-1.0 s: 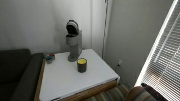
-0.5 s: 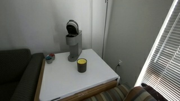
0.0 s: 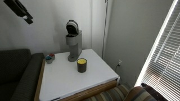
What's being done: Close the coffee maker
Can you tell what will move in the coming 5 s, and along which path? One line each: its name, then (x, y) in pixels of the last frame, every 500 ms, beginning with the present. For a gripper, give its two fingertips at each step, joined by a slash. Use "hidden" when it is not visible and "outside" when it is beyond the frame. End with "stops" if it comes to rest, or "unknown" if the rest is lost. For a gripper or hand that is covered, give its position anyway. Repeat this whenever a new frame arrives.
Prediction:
gripper: (32, 22)/(31, 18) (35, 22)/(34, 18) (55, 16)/(51, 12) (66, 23)/(62, 19) (64, 23)/(61, 18) (74, 17)/(71, 13) (77, 19)/(74, 15) (77, 14)/(74, 12) (74, 16)/(74, 16) (72, 21)/(72, 21) (71, 25)/(71, 25)

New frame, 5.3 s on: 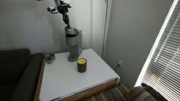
gripper: (69, 27)/(69, 27) (68, 29)/(68, 29) (68, 29)/(68, 29) (69, 20)/(69, 20) (68, 22)/(68, 22) (66, 30)/(66, 30) (66, 31)/(66, 31) (66, 37)/(66, 37) (66, 36)/(66, 36) (65, 27)/(65, 27) (64, 21)/(64, 21)

